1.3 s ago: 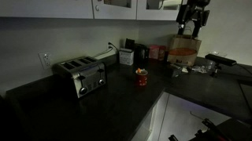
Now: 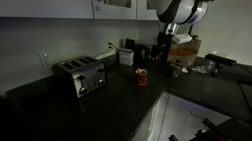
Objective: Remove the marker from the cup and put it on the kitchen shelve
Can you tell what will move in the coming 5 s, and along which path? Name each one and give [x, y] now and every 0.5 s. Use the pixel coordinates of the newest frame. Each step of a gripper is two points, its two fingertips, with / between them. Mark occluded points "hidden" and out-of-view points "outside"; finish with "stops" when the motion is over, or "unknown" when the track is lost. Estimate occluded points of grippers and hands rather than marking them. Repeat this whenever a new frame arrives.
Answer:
orange marker: [141, 76] [141, 76] [141, 76] [141, 76] [141, 76] [141, 76] [142, 75] [142, 75] [143, 66] [139, 76] [137, 89]
gripper: [161, 60]/[152, 63] [154, 65]/[146, 68] [153, 65]/[145, 68] [148, 68]/[142, 71] [145, 71]/[142, 73] [143, 71]/[141, 73] [142, 73]/[139, 74] [141, 72]/[140, 73] [141, 63]/[139, 64] [137, 70]/[136, 71] [135, 89]/[134, 90]

